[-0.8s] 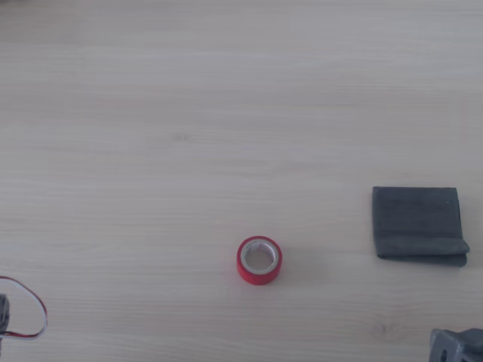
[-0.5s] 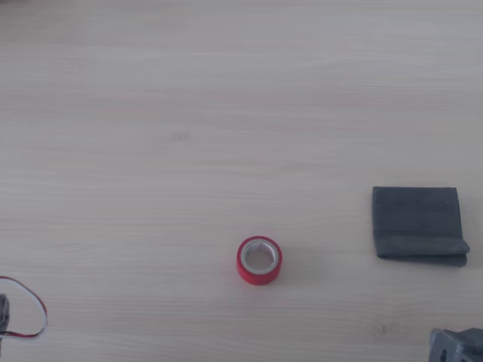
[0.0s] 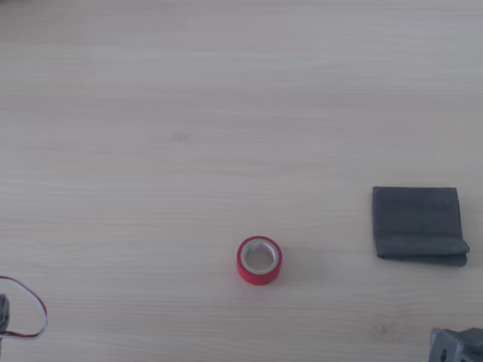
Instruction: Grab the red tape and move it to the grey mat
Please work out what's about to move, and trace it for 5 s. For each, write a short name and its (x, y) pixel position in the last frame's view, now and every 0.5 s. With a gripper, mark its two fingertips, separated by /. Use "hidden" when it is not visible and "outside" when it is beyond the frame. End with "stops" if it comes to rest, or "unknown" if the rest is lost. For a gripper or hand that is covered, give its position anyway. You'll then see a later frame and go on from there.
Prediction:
red tape roll: (259, 260) (259, 260) (259, 260) (259, 260) (259, 260) (259, 260) (258, 260) (263, 252) (256, 244) (280, 210) (312, 168)
right gripper: (435, 331)/(441, 331) (420, 328)/(426, 328) (387, 295)/(394, 294) (355, 262)/(362, 261) (316, 235)/(332, 234) (263, 240)/(285, 239) (253, 248)/(279, 243) (260, 244)/(279, 238) (260, 235)/(273, 231) (287, 201)/(299, 197) (321, 161)/(333, 157)

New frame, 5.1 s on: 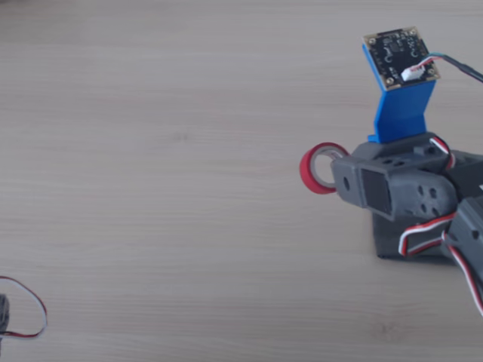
red tape roll: (325, 168) (408, 171) (452, 181) (456, 191) (441, 208) (434, 211) (429, 210) stops
right gripper: (335, 161)/(346, 157) (419, 165)/(431, 161) (462, 173)/(474, 169) (465, 183)/(476, 178) (447, 202)/(460, 197) (432, 185)/(448, 181) (419, 160)/(439, 156) (436, 198)/(449, 198) (442, 245)/(450, 245) (435, 285)/(442, 285) (428, 325)/(434, 325)

